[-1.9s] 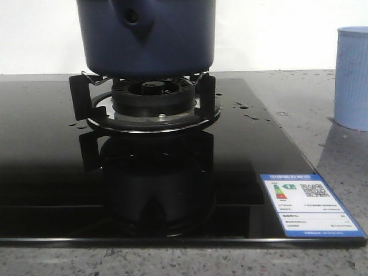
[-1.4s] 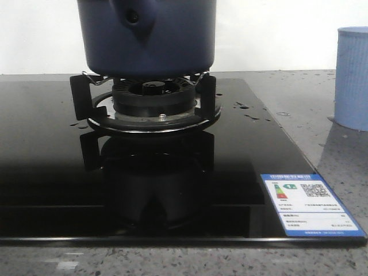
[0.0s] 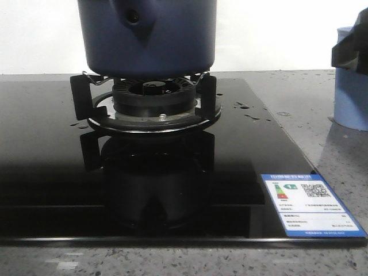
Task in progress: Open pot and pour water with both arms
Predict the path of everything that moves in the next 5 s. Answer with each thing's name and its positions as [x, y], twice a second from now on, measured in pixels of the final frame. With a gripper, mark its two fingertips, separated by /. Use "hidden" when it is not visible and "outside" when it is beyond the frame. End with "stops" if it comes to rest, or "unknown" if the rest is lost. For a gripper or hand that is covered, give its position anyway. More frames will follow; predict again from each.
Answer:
light blue ribbed cup: [360, 79] [348, 55] [336, 31] hidden hidden hidden hidden hidden hidden hidden hidden
right gripper: [333, 57]/[361, 49] [324, 35]/[356, 28] [314, 13]/[351, 7] outside outside outside outside outside outside outside outside

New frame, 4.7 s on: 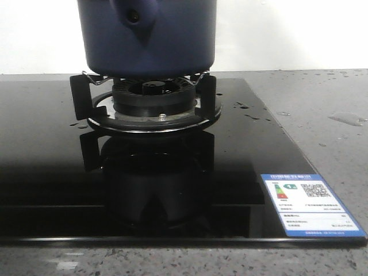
light blue ribbed cup: hidden hidden hidden [365, 65] [366, 78] stops

